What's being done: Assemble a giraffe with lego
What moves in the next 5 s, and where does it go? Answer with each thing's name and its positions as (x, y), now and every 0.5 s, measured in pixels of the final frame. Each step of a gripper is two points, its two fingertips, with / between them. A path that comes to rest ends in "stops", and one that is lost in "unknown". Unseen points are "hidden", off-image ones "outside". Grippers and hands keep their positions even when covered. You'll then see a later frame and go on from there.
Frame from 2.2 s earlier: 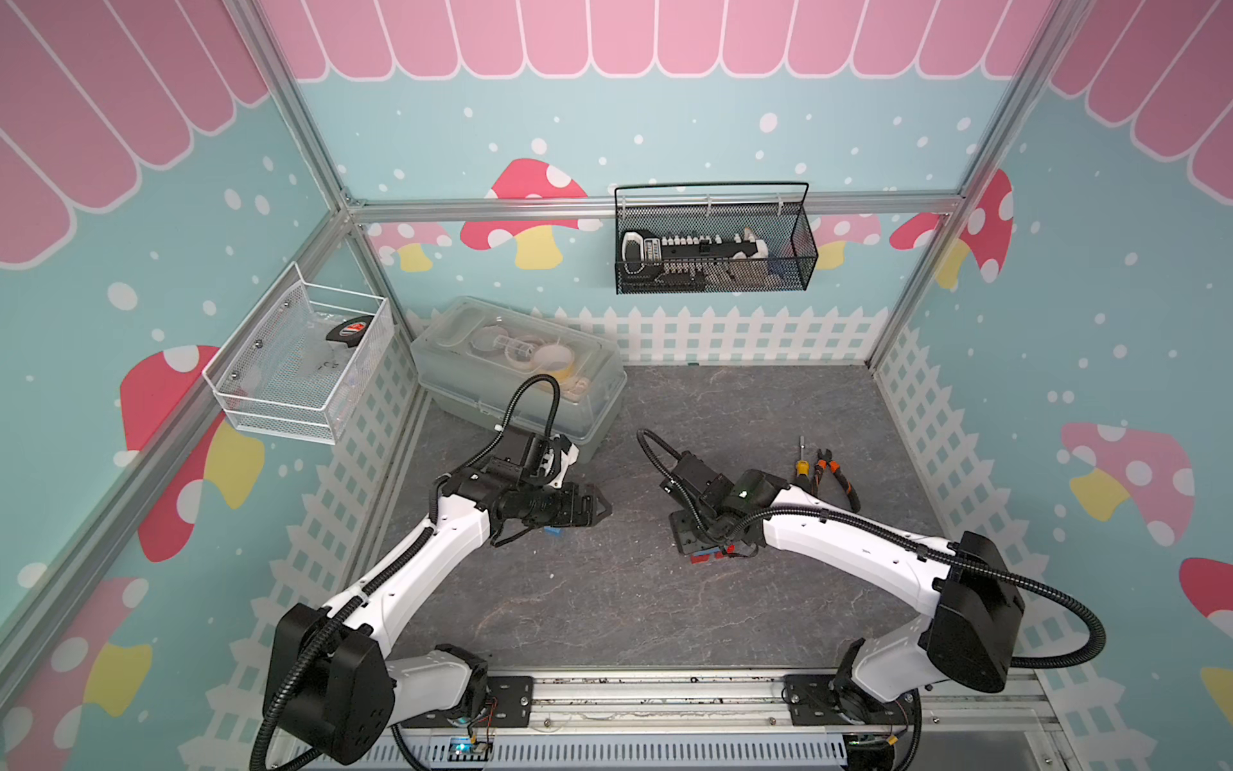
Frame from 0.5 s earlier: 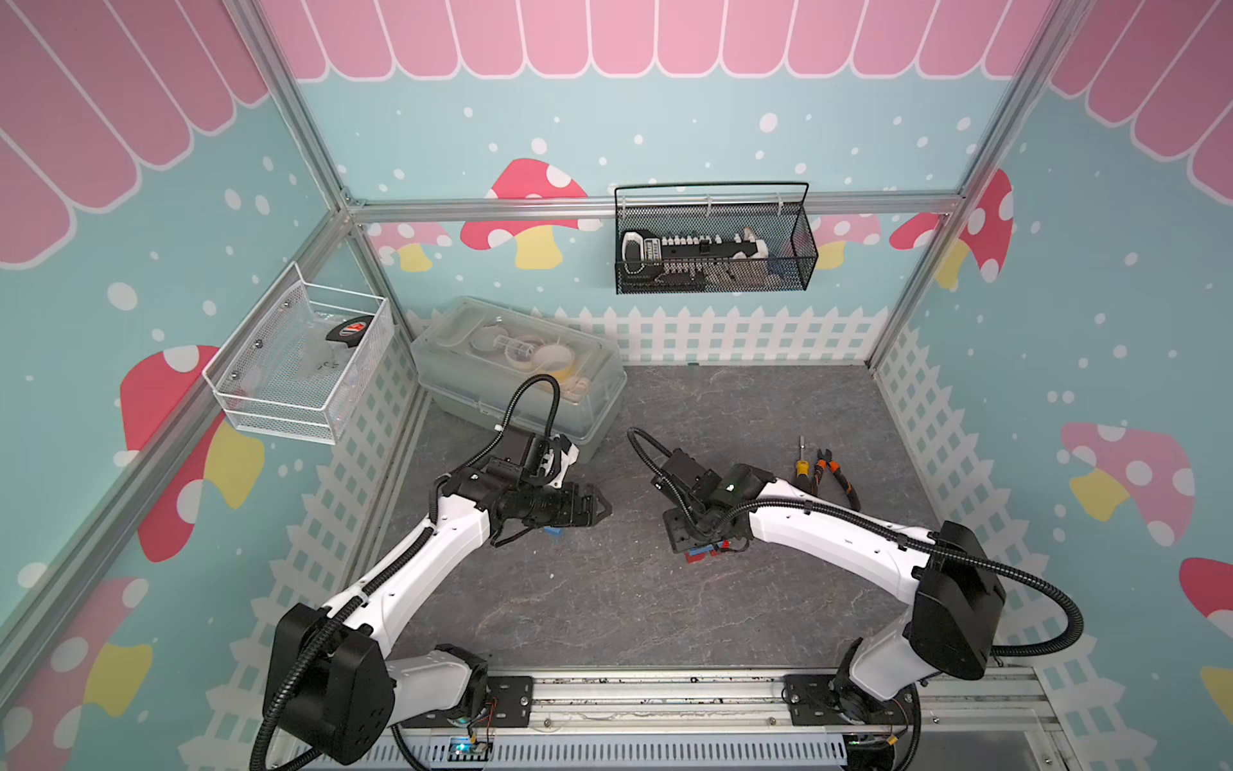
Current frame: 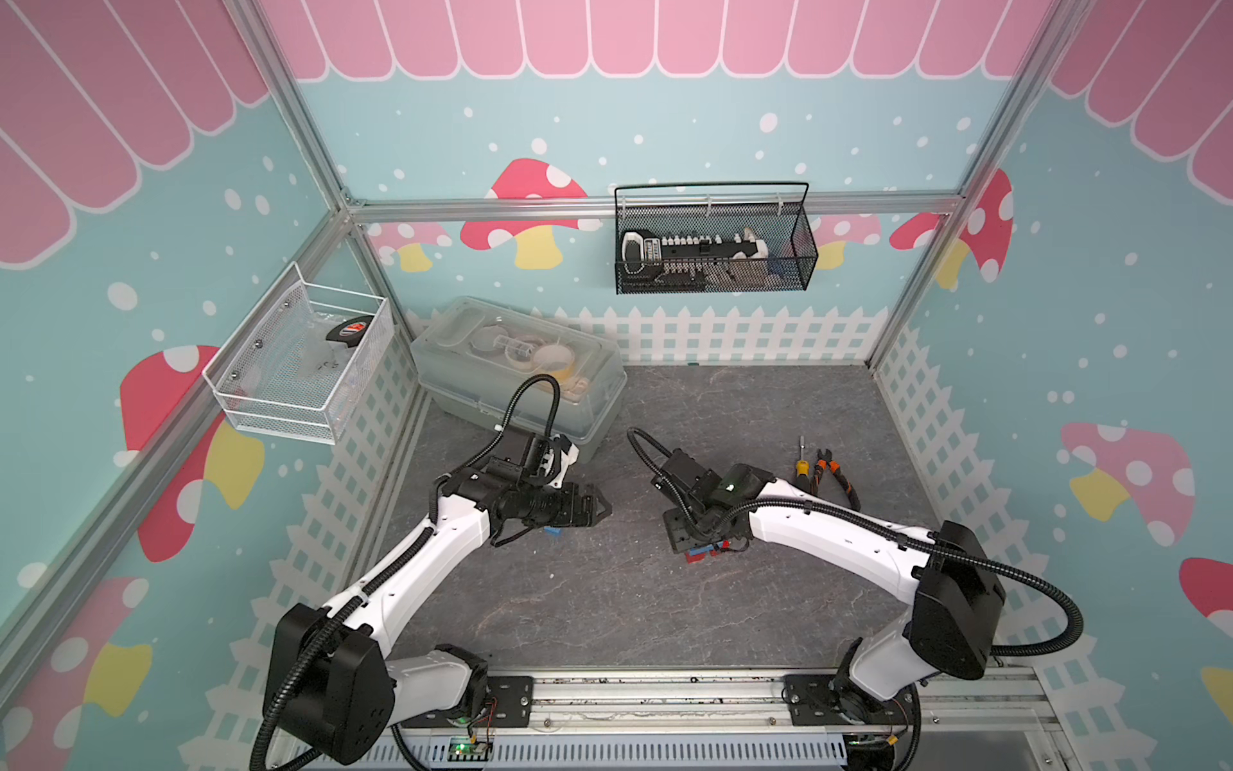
left gripper: (611, 511)/(603, 501) (607, 509)/(599, 497) (580, 493)/(574, 482) (551, 497)/(547, 484) (526, 497)/(520, 484) (528, 499)/(522, 485) (556, 513)/(550, 498) (578, 517)/(534, 512) (579, 523)/(525, 521) (572, 527)/(530, 524) (573, 531)/(540, 526)
right gripper: (674, 551)/(694, 538) (667, 544)/(690, 522) (642, 522)/(672, 499) (576, 540)/(580, 507) (553, 540)/(555, 511) (551, 538)/(553, 511) (600, 525)/(613, 502) (645, 521)/(665, 507) (662, 523)/(682, 514) stops

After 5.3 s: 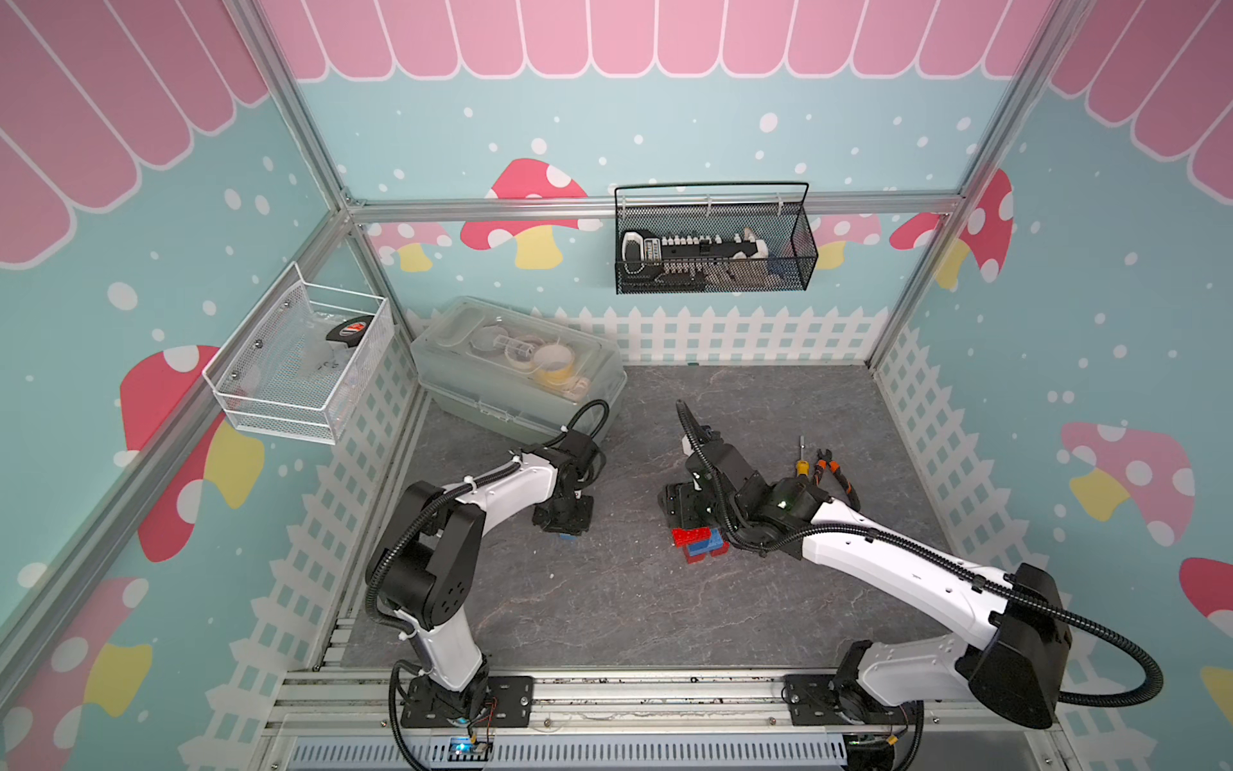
small blue lego brick: (566, 532) hidden hidden (605, 545) (605, 545) hidden hidden hidden hidden hidden hidden
left gripper: (578, 534)/(547, 528) (615, 547)/(584, 542) (594, 525)/(574, 514) (574, 502)/(564, 487) (566, 504)/(560, 487) (564, 511)/(559, 495) (564, 511)/(559, 495) (564, 511)/(559, 495) (572, 511)/(566, 496) (587, 511)/(581, 498) (605, 511)/(599, 501)
right gripper: (670, 526)/(688, 520) (672, 528)/(690, 522) (649, 537)/(662, 523) (626, 546)/(635, 524) (603, 556)/(614, 530) (594, 559)/(606, 535) (591, 559)/(605, 539) (593, 558)/(605, 541) (596, 553)/(609, 539) (615, 541)/(629, 529) (653, 520)/(670, 513)

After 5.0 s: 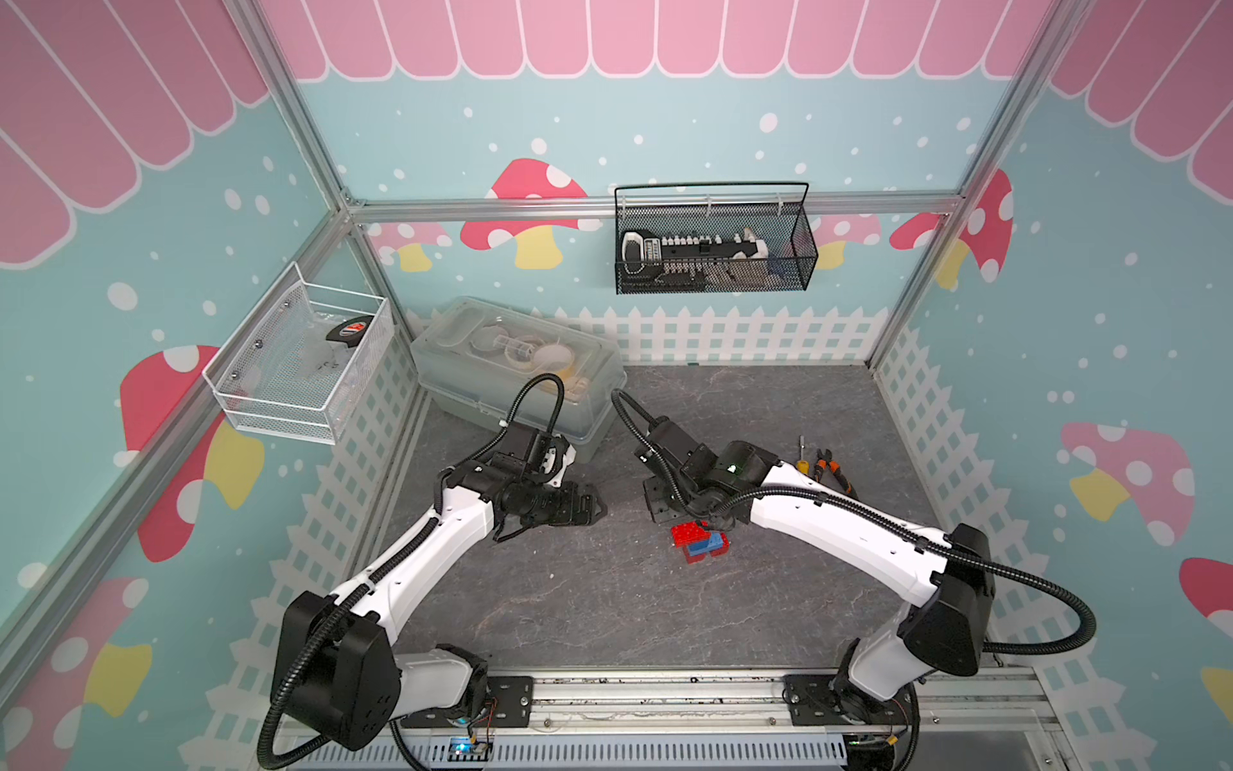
right gripper: (653, 520)/(670, 513) (671, 527)/(689, 519) (688, 533)/(707, 525) (692, 536)/(711, 528) stops

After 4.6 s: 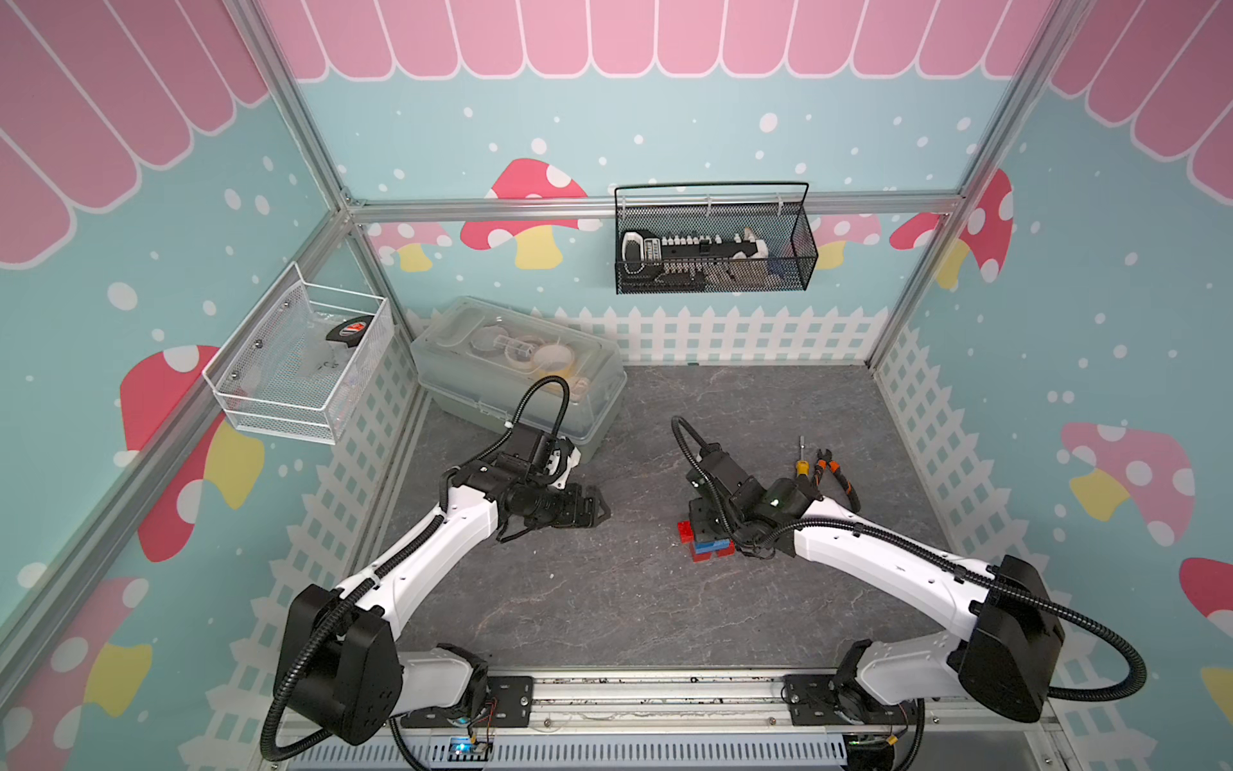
right gripper: (697, 540)/(717, 530) (699, 540)/(718, 530) (702, 542)/(723, 531) (712, 558)/(737, 546) (718, 579)/(745, 567) (714, 581)/(741, 568) (709, 574)/(735, 560) (706, 566)/(730, 553) (707, 565)/(728, 553) (709, 565)/(730, 553) (697, 554)/(718, 543)

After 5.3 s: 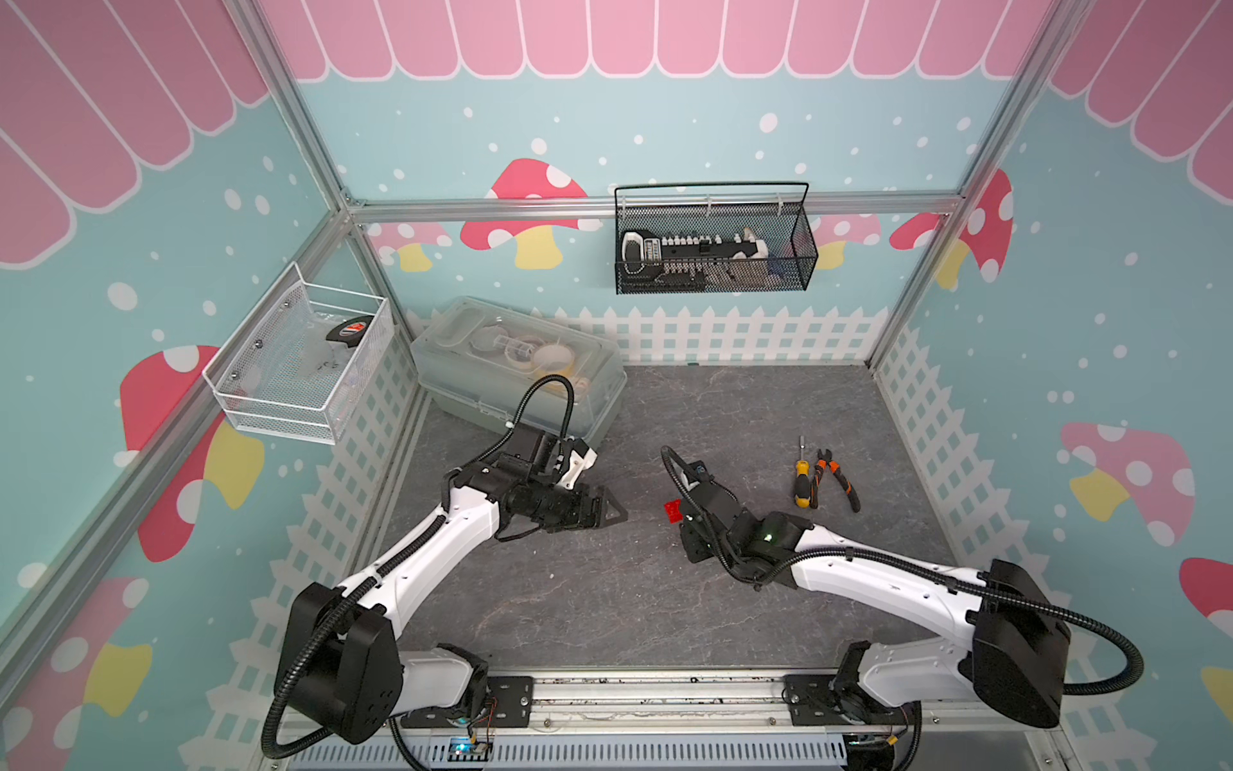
left gripper: (628, 517)/(620, 507) (626, 516)/(618, 506) (624, 515)/(618, 505) (623, 514)/(618, 505) (623, 513)/(617, 505) (622, 513)/(616, 505) (622, 513)/(616, 505) (622, 513)/(616, 505) (622, 513)/(616, 505) (612, 510)/(607, 501) (597, 506)/(593, 494)
right gripper: (686, 544)/(707, 534) (678, 532)/(706, 523) (678, 522)/(717, 515) (683, 518)/(717, 515) (687, 513)/(717, 515) (690, 511)/(717, 515) (689, 513)/(717, 517) (683, 516)/(718, 519) (680, 499)/(725, 497) (693, 506)/(725, 493) (712, 531)/(721, 504)

